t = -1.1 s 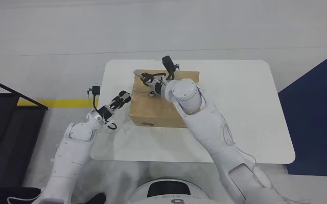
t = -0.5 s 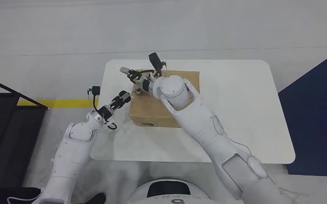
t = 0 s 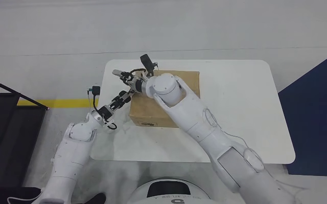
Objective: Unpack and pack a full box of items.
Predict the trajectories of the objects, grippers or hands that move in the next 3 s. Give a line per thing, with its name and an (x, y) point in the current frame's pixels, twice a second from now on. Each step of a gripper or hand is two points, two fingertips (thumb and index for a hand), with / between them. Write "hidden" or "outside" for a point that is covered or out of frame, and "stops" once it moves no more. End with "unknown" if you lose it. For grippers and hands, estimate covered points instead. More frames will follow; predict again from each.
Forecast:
robot's left gripper: (129, 93)/(129, 93) (129, 93)/(129, 93) (129, 93)/(129, 93) (129, 93)/(129, 93) (127, 93)/(129, 91) (112, 94)/(112, 90) (112, 94)/(112, 90)
robot's right gripper: (112, 70)/(131, 90) (116, 74)/(135, 93) (133, 74)/(150, 94) (166, 72)/(178, 94) (198, 70)/(201, 96) (222, 63)/(215, 89) (222, 63)/(215, 89)

